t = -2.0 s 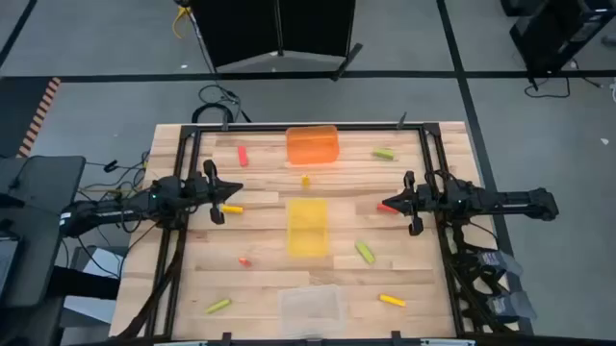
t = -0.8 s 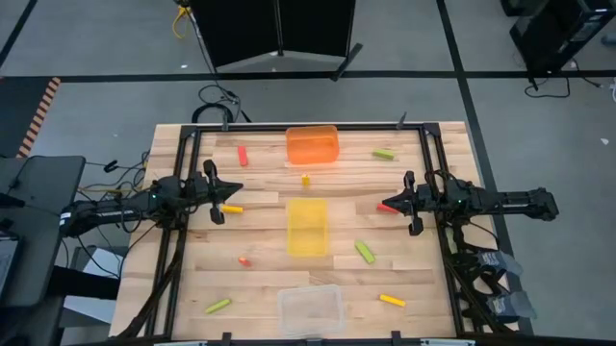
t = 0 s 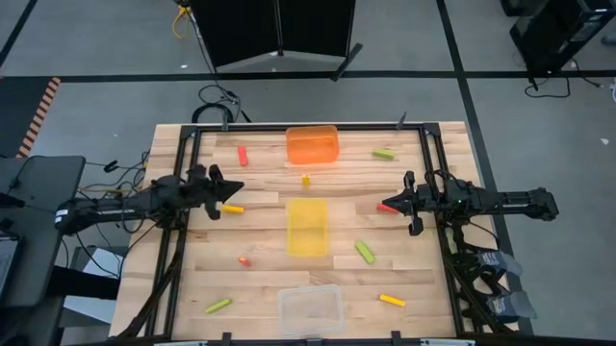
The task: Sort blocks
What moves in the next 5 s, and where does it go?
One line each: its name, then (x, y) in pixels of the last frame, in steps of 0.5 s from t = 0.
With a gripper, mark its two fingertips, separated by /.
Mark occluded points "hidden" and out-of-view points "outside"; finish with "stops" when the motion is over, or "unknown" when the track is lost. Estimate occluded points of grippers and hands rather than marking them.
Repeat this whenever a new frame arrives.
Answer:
robot's left gripper: (244, 183)/(244, 184) (237, 157)/(239, 158) (244, 148)/(248, 149) (236, 152)/(246, 153) (236, 151)/(249, 153) (238, 154)/(252, 155) (240, 157)/(254, 159) (244, 158)/(251, 159) (245, 158)/(251, 159) stops
robot's right gripper: (383, 203)/(382, 202) (388, 190)/(388, 188) (401, 181)/(401, 180) (401, 181)/(401, 179) stops

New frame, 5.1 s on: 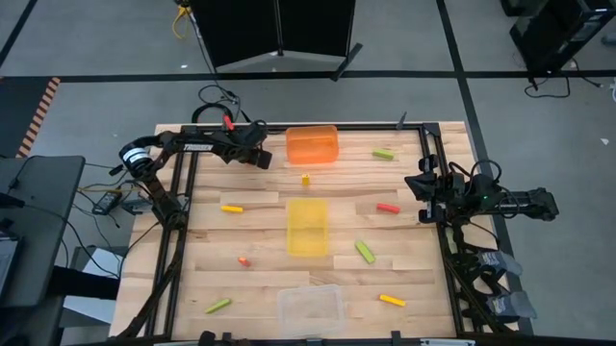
red rectangular block: hidden (271, 150) (280, 154) (289, 156) (294, 145) (298, 133) hidden hidden (302, 148) stops
robot's left gripper: (250, 154)/(255, 156) (266, 151)/(271, 153) (282, 155)/(286, 158) (289, 155)/(293, 158) (292, 145)/(296, 148) (297, 133)/(301, 136) (297, 133)/(303, 137) (304, 128)/(314, 137) (277, 146)/(283, 155) (266, 165)/(271, 174) (268, 164)/(272, 174)
robot's right gripper: (406, 179)/(406, 177) (405, 176)/(405, 175) (405, 172)/(405, 171) (403, 173)/(403, 172) (403, 173)/(403, 172) (403, 173)/(403, 172) (403, 174)/(403, 172) (401, 175)/(401, 173) (387, 172)/(387, 171) (363, 180)/(364, 177) (322, 182)/(327, 172)

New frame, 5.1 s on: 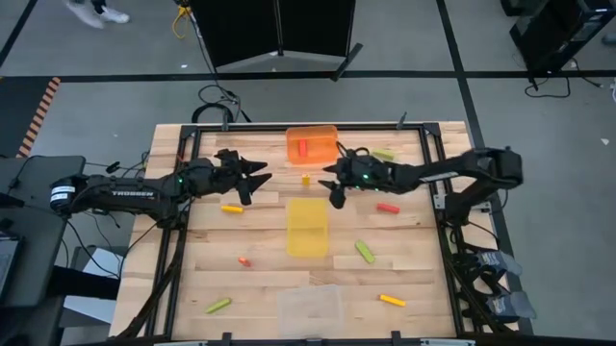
yellow block: (305, 180) (305, 180) (305, 180) (306, 179) (306, 177) (305, 176) (303, 191) (305, 223) (314, 238) (308, 231) (305, 235)
robot's left gripper: (268, 164)/(272, 175) (268, 166)/(272, 177) (268, 166)/(272, 177) (268, 167)/(272, 178) (268, 167)/(272, 178) (268, 166)/(272, 176) (266, 164)/(271, 174) (268, 168)/(272, 178) (267, 171)/(272, 180) (267, 171)/(272, 180) (270, 191)/(272, 203)
robot's right gripper: (317, 181)/(322, 170) (303, 185)/(307, 171) (303, 184)/(308, 170) (301, 183)/(305, 173) (301, 179)/(302, 176) (298, 177)/(299, 173) (291, 193)/(291, 189) (295, 236)/(294, 230) (305, 235)/(305, 231) (307, 227)/(311, 214) (343, 205)/(348, 192)

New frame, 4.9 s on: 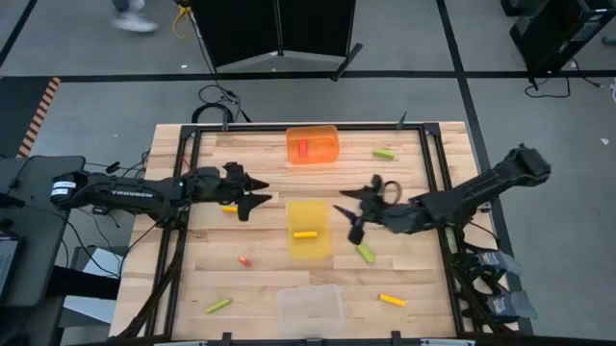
green block: (218, 306) (218, 306) (218, 306) hidden hidden hidden hidden hidden hidden (294, 303) hidden
robot's left gripper: (270, 186)/(272, 198) (268, 197)/(271, 210) (265, 241)/(266, 255) (231, 282)/(234, 297) (220, 303)/(225, 317) (211, 302)/(218, 318) (215, 301)/(222, 316) (215, 299)/(223, 313) (223, 308)/(226, 312) (305, 303)/(306, 308) (309, 296)/(310, 312)
robot's right gripper: (335, 205)/(341, 192) (356, 215)/(359, 204) (352, 238)/(352, 225) (336, 251)/(336, 238) (338, 267)/(336, 254) (342, 276)/(340, 262) (346, 282)/(342, 268) (346, 282)/(342, 268) (346, 282)/(342, 268) (338, 262)/(337, 249) (340, 261)/(340, 247)

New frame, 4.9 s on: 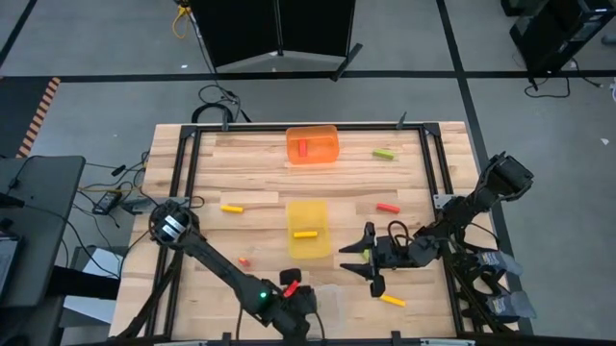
red stick block: (388, 208) (388, 208) hidden hidden (377, 195) (349, 164) (326, 140) (317, 147) stops
robot's left gripper: (309, 299)/(309, 310) (307, 272)/(310, 291) (249, 219)/(257, 233) (239, 215)/(248, 226) (244, 209)/(252, 220) (245, 200)/(255, 209) (244, 190)/(254, 199) (232, 193)/(239, 203) (234, 191)/(238, 203) (235, 201)/(236, 213) (234, 204)/(235, 215)
robot's right gripper: (340, 264)/(339, 250) (333, 237)/(336, 225) (358, 217)/(362, 206) (380, 217)/(385, 205) (383, 211)/(387, 204) (346, 177)/(349, 171) (316, 135)/(319, 130) (314, 139)/(320, 126) (317, 166)/(320, 151) (313, 185)/(317, 169) (313, 196)/(318, 180)

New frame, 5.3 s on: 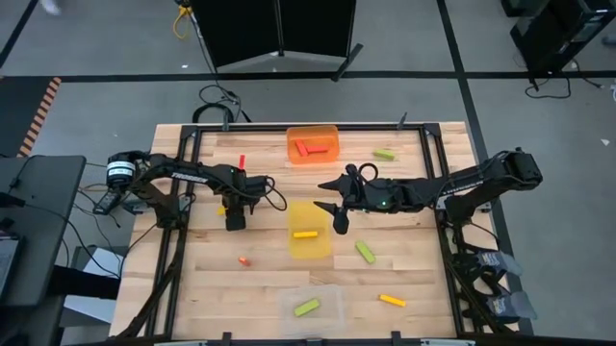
yellow block: (305, 235) (305, 235) hidden hidden (311, 245) stops
yellow block: (228, 210) (240, 202) (275, 220) (299, 230) stops
green block: (365, 252) (365, 252) (365, 252) (365, 252) (366, 254) (362, 263) (347, 277) (332, 292) (326, 304) (323, 314) (320, 323)
robot's left gripper: (234, 206)/(234, 211) (251, 193)/(252, 199) (307, 218)/(307, 224) (321, 227)/(321, 243) (304, 224)/(304, 246) (279, 245)/(280, 268) (252, 263)/(253, 283) (253, 282)/(255, 298) (244, 276)/(247, 290) (236, 251)/(237, 267) (240, 250)/(239, 267)
robot's right gripper: (314, 202)/(318, 186) (317, 205)/(321, 188) (343, 193)/(349, 176) (353, 200)/(361, 187) (359, 252)/(367, 239) (362, 257)/(371, 246) (364, 253)/(368, 248) (332, 291)/(333, 283) (322, 329)/(320, 307) (317, 328)/(315, 302) (314, 321)/(313, 300)

